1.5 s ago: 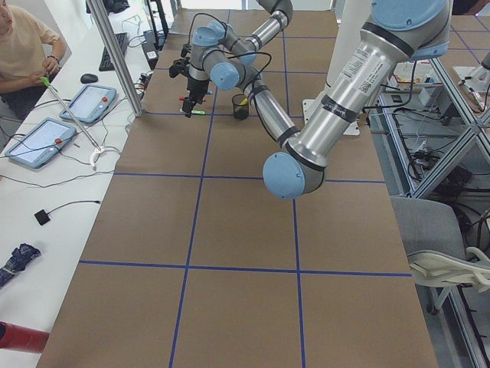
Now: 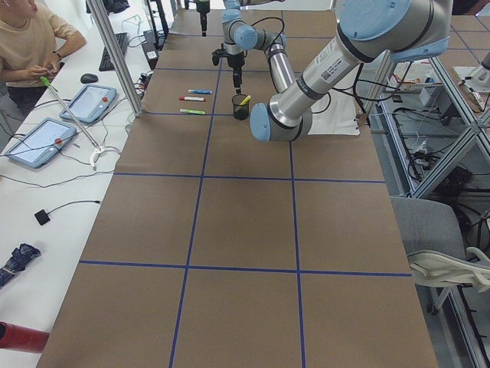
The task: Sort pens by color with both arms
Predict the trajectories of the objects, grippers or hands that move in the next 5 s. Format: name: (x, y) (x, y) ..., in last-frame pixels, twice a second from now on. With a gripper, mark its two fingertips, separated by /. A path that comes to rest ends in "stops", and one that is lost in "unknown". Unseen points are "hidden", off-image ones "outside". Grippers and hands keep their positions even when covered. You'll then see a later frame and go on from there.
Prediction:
yellow highlighter pen: (242, 103) (242, 103) (242, 103) (242, 103) (242, 103) (242, 104) (241, 105) (240, 98) (238, 91) (225, 90) (205, 94)
robot's left gripper: (239, 94)/(240, 85) (245, 96)/(246, 90) (244, 99)/(246, 94) (246, 100)/(247, 95) (248, 100)/(249, 96) (248, 101)/(249, 97) (248, 101)/(249, 98) (249, 98)/(249, 96) (247, 87)/(248, 85) (239, 79)/(240, 77) (219, 84)/(220, 82)

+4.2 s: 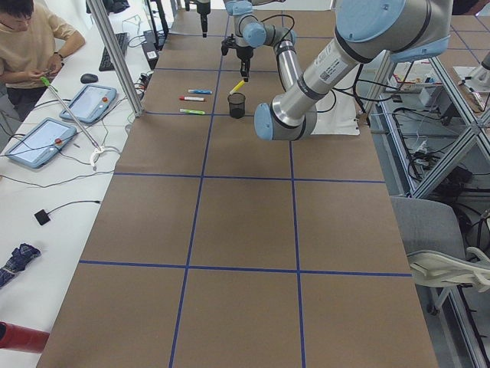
yellow highlighter pen: (237, 87) (217, 91) (197, 96) (181, 101) (180, 110) (180, 116) (182, 117) stops
robot's left gripper: (246, 82)/(246, 80) (232, 79)/(233, 77) (209, 89)/(210, 87) (187, 104)/(188, 101) (185, 115)/(186, 113) (191, 117)/(192, 115) (191, 120)/(194, 112) (191, 116)/(196, 105) (190, 117)/(196, 106) (175, 141)/(187, 129) (157, 189)/(174, 174)
robot's right gripper: (205, 38)/(204, 29) (206, 38)/(204, 30) (207, 38)/(206, 30) (208, 37)/(207, 30) (208, 37)/(207, 29) (208, 37)/(207, 29) (208, 37)/(207, 29) (208, 35)/(207, 27) (213, 25)/(212, 18) (227, 10)/(225, 4) (237, 6)/(237, 0)

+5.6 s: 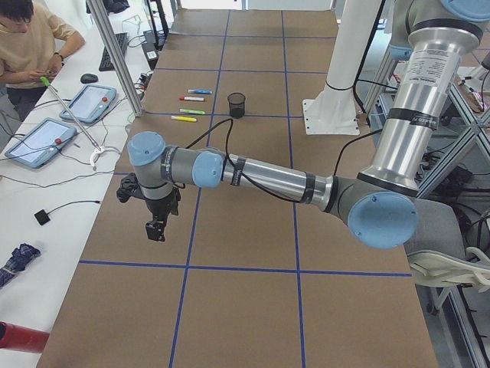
robot's left gripper: (162, 239)/(175, 216) (179, 261)/(188, 233) (183, 262)/(191, 234) (183, 259)/(192, 232) (186, 264)/(195, 236) (194, 274)/(204, 247) (201, 277)/(210, 249) (201, 266)/(209, 238) (199, 261)/(207, 234) stops
robot's right gripper: (237, 2)/outside (237, 1)/outside (238, 2)/outside (239, 3)/outside (241, 5)/outside (240, 6)/outside (239, 10)/(240, 3) stops

